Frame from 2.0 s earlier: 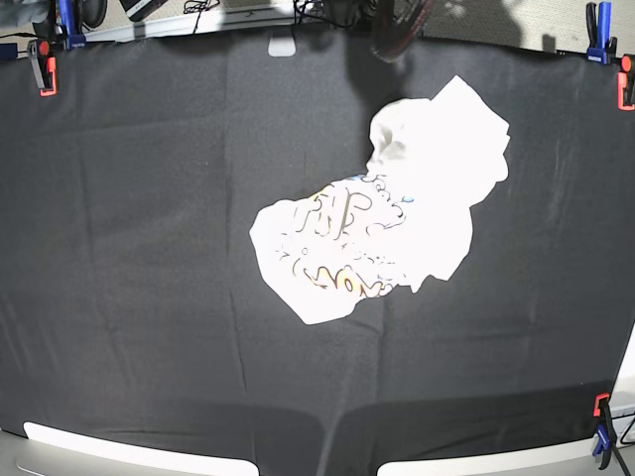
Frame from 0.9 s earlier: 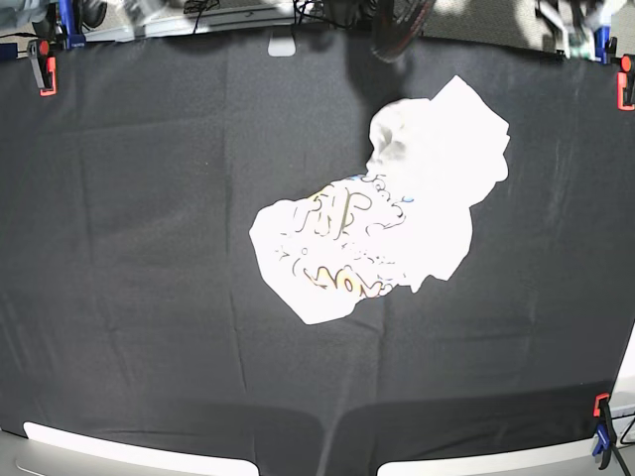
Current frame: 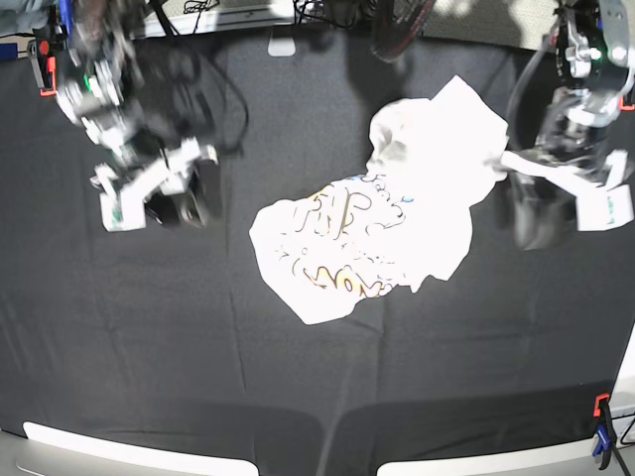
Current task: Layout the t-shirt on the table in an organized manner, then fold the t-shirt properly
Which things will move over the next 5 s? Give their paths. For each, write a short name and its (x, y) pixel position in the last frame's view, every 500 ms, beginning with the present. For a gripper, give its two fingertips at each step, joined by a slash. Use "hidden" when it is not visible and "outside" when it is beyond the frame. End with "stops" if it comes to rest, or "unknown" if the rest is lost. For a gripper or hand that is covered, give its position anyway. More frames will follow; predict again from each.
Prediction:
white printed t-shirt: (387, 208) (387, 208) (388, 208) (390, 208) (391, 208) (391, 208) (391, 210) (375, 220) (318, 241) (233, 251) (134, 248)
robot's left gripper: (553, 245)/(532, 246) (540, 222)/(519, 221) (516, 218)/(496, 217) (461, 193)/(442, 191) (481, 200)/(453, 206) (453, 188)/(426, 193) (440, 196)/(415, 203) (473, 209)/(472, 210) (527, 257)/(526, 257) (500, 248)/(500, 248) (420, 241)/(420, 241)
robot's right gripper: (208, 226)/(186, 230) (264, 254)/(244, 260) (273, 250)/(254, 255) (290, 250)/(288, 251) (290, 250)/(288, 251) (290, 250)/(288, 251) (293, 249)/(292, 250) (233, 282)/(231, 282) (109, 333)/(107, 333) (25, 339)/(23, 340) (46, 353)/(44, 353)

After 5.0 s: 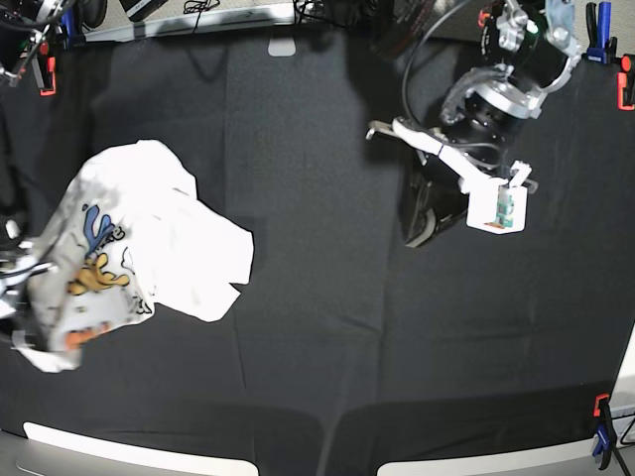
white printed t-shirt: (134, 248) (149, 248) (119, 213) (115, 209) (112, 207) stops
robot's left gripper: (420, 241)/(420, 241) (423, 242)/(423, 242) (396, 257)/(396, 257) (389, 255)/(374, 248) (320, 274)/(309, 269) (198, 267)/(190, 259) (226, 260)/(219, 252) (224, 277)/(211, 262) (246, 257)/(233, 244) (236, 243)/(223, 230) (247, 260)/(233, 249)
robot's right gripper: (46, 353)/(44, 353) (77, 337)/(75, 338) outside outside outside outside stops

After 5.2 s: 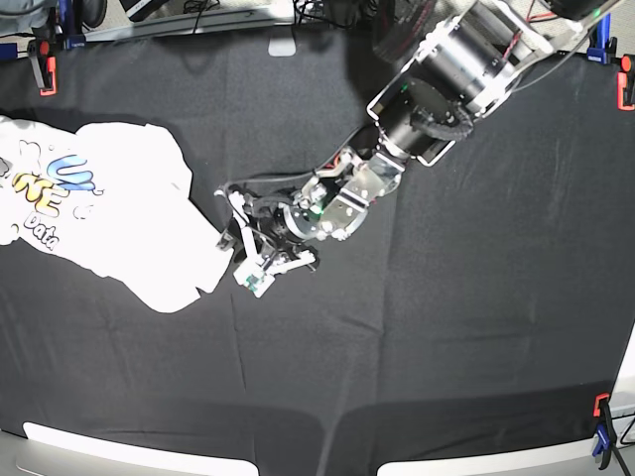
white printed t-shirt: (110, 206) (110, 206) (123, 207) (170, 202) (220, 194) (218, 194) (219, 195) (219, 195) (193, 176) (136, 159) (115, 161)
robot's left gripper: (245, 260)/(231, 248) (236, 244)/(235, 244) (273, 277)/(273, 276) (380, 238)/(379, 238) (426, 160)/(426, 160) (411, 175)/(411, 174) (422, 184)/(400, 166) (423, 184)/(400, 166) (423, 223)/(400, 205) (331, 265)/(304, 244) (233, 283)/(211, 268)
robot's right gripper: outside outside outside outside (72, 210)/(46, 209) (195, 162)/(168, 170) (189, 111)/(162, 120) (196, 126)/(172, 130) (159, 104)/(157, 105) outside outside

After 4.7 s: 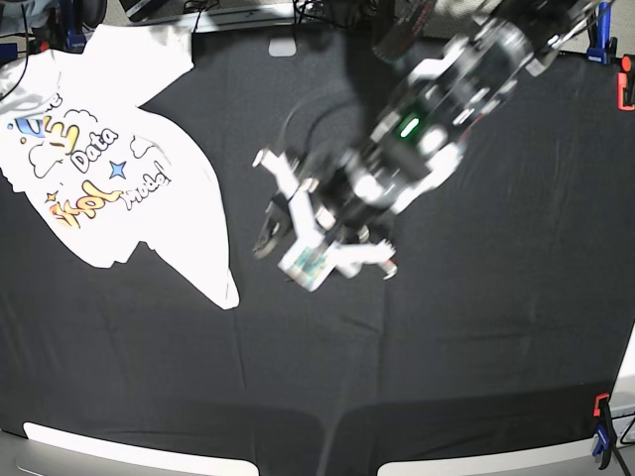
robot's left gripper: (294, 278)/(269, 258) (234, 293)/(213, 281) (258, 268)/(238, 263) (248, 260)/(228, 256) (234, 215)/(216, 209) (218, 208)/(210, 206) (221, 207)/(209, 203) (220, 212)/(208, 204) (199, 235)/(186, 225) (221, 251)/(209, 239) (233, 277)/(221, 264)
robot's right gripper: outside outside outside outside outside outside outside outside outside (15, 223)/outside (156, 233)/(133, 248)

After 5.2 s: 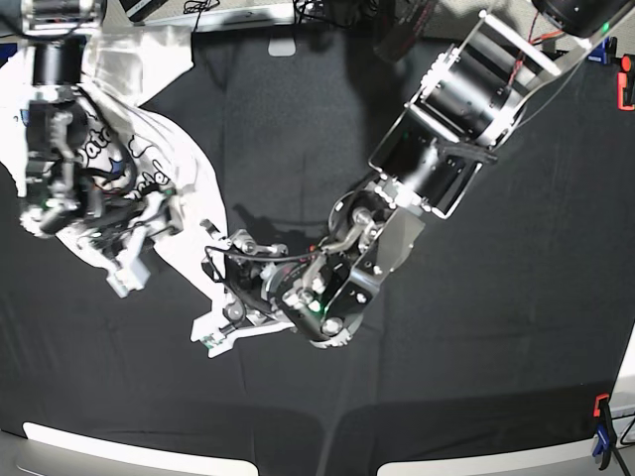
white printed t-shirt: (113, 159) (113, 159) (113, 159) (118, 160) (136, 169) (157, 184) stops
robot's left gripper: (233, 277)/(221, 264) (233, 277)/(221, 264) (246, 281)/(234, 267) (288, 311)/(275, 299) (377, 307)/(364, 296) (389, 298)/(376, 288) (384, 304)/(366, 292) (378, 322)/(358, 319) (366, 279)/(351, 284) (322, 279)/(305, 280) (359, 291)/(342, 293)
robot's right gripper: (177, 230)/(154, 243) (196, 282)/(170, 292) (191, 252)/(167, 258) (191, 252)/(191, 252) (280, 280)/(279, 281) (265, 274)/(242, 285) (134, 282)/(109, 288) (70, 192)/(44, 196) (45, 183)/(20, 183) stops

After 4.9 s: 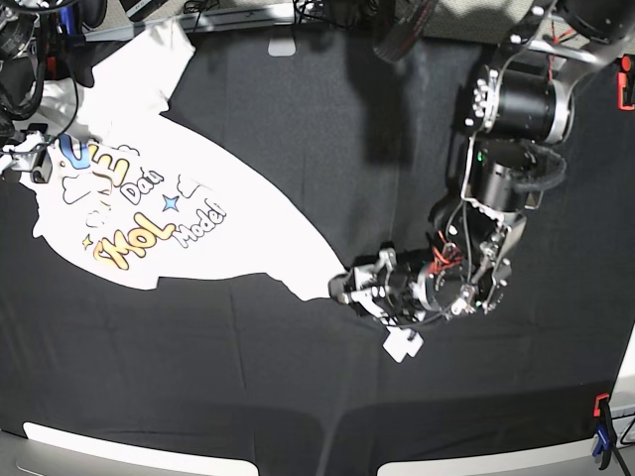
white printed t-shirt: (157, 184) (157, 184) (190, 204) (232, 225) (272, 227) (312, 229) (343, 231) stops
robot's left gripper: (354, 282)/(337, 284) (364, 286)/(346, 289) (337, 285)/(329, 285) (494, 338)/(493, 338) (595, 323)/(594, 323) (631, 267)/(630, 267) outside/(618, 263) outside outside stops
robot's right gripper: (45, 183)/(20, 183) (45, 183)/(20, 183) (45, 183)/(20, 183) (54, 203)/(30, 204) (218, 185)/(194, 202) (204, 192)/(178, 208) (138, 203)/(109, 209) (154, 196)/(127, 196) (133, 194)/(117, 190) (158, 222)/(149, 214) (176, 221)/(175, 221)

